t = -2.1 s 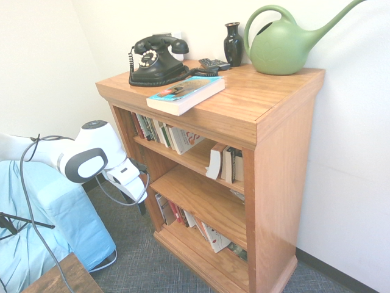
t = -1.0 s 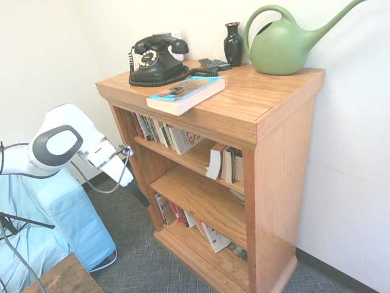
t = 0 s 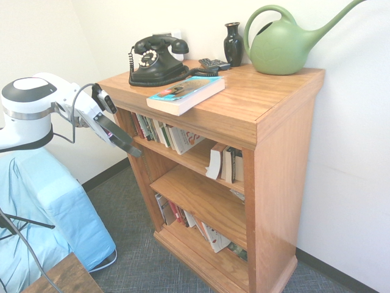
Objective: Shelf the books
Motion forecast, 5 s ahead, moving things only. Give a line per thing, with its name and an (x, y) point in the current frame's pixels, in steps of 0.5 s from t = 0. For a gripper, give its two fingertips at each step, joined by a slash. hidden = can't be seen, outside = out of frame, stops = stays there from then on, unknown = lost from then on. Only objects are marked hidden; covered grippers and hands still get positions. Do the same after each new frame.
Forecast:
blue paperback book: (186, 94) (186, 94) (186, 94) (186, 94) (186, 94) (186, 94) (187, 94) (188, 94) (188, 94) (188, 93) (176, 97)
gripper: (129, 136)/(138, 150) (124, 110)/(137, 128) (133, 103)/(147, 124) (135, 99)/(150, 121) (141, 99)/(155, 121) (151, 97)/(162, 120) (162, 92)/(171, 115) (167, 94)/(175, 117) (169, 98)/(174, 114) (172, 106)/(173, 111) (169, 104)/(170, 108)

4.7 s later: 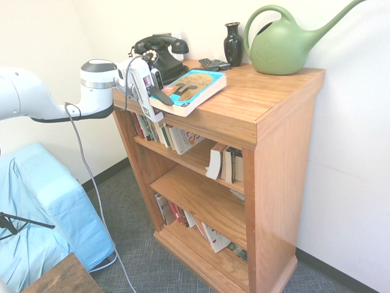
blue paperback book: (188, 92) (168, 100) (148, 107) (146, 126) (147, 147) (150, 163) (156, 162) (165, 158) (175, 155) (178, 151) (179, 147)
gripper: (173, 106)/(174, 111) (160, 104)/(162, 108) (135, 126)/(137, 129) (122, 164)/(123, 164) (132, 185)/(132, 185) (143, 194)/(142, 193) (151, 188)/(149, 188) (161, 183)/(158, 183) (167, 176)/(164, 175) (171, 167)/(168, 167) (172, 158)/(169, 158)

